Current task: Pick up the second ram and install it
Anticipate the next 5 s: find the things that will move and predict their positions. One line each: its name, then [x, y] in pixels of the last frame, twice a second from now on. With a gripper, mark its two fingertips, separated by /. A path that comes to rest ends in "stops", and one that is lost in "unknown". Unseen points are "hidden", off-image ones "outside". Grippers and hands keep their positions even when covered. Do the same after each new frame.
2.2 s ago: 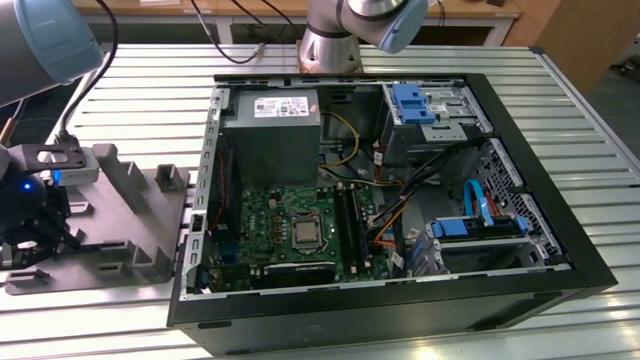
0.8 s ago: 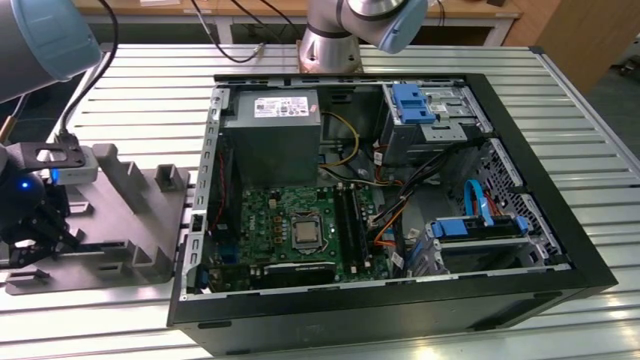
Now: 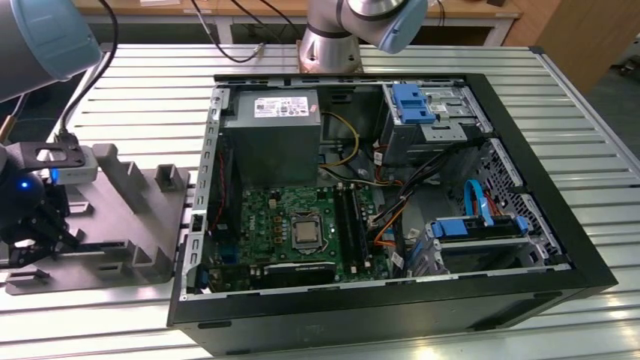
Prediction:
blue RAM stick: [75, 248] [72, 246] [69, 244] [63, 240] [57, 233] [49, 225] [40, 218] [30, 210] [21, 202] [12, 193] [5, 184]
gripper: [76, 254]/[76, 255] [76, 254]/[75, 255] [71, 251]/[71, 251] [65, 246]/[65, 247] [57, 240]/[57, 241] [48, 233]/[48, 234] [38, 226]/[38, 227] [28, 218]/[28, 219] [18, 210]/[17, 211] [7, 202]/[6, 203] outside

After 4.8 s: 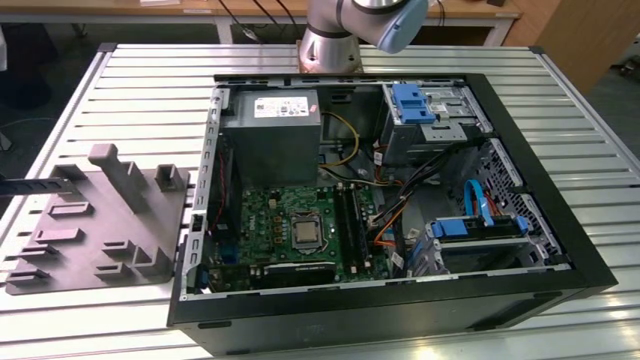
blue RAM stick: [6, 188] [3, 178] [0, 168] [0, 164] [0, 163] [0, 163] [0, 163] [2, 162] [12, 162] [27, 162] [44, 161]
gripper: outside outside outside outside outside outside outside outside [5, 171]/[4, 172] [21, 170]/[21, 172] [39, 170]/[39, 171]

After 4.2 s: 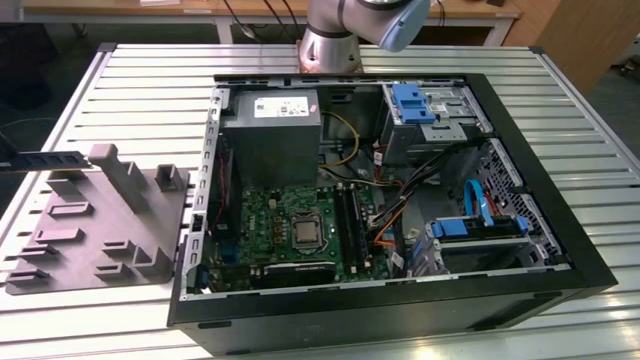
blue RAM stick: [16, 162] [34, 161] [51, 161] [69, 160] [87, 160] [112, 159] [134, 159] [157, 158] [180, 157] [204, 156] [225, 156]
gripper: [11, 171]/[11, 172] [28, 170]/[28, 171] [47, 169]/[47, 170] [67, 168]/[66, 169] [88, 167]/[88, 168] [112, 166]/[112, 167] [135, 165]/[135, 166] [158, 164]/[158, 165] [181, 163]/[181, 164] [203, 162]/[203, 163] [226, 161]/[226, 162]

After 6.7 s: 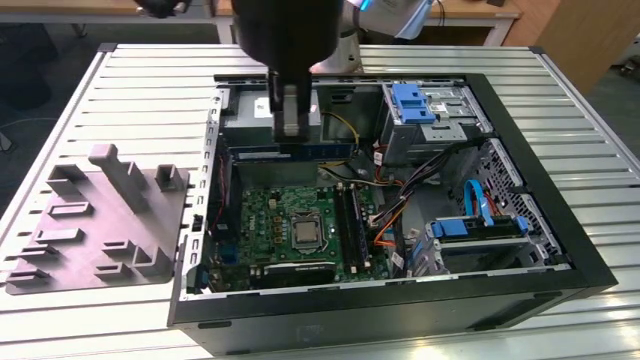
blue RAM stick: [291, 154] [297, 155] [303, 157] [309, 158] [315, 159] [317, 163] [317, 167] [317, 167] [319, 167] [321, 167] [324, 169]
gripper: [292, 158]/[292, 159] [306, 157]/[306, 158] [316, 159]/[316, 160] [318, 162]/[318, 163] [318, 162]/[318, 163] [318, 166]/[318, 167] [318, 171]/[318, 172] [317, 171]/[318, 172] [317, 168]/[317, 169] [320, 170]/[320, 171] [325, 171]/[325, 172]

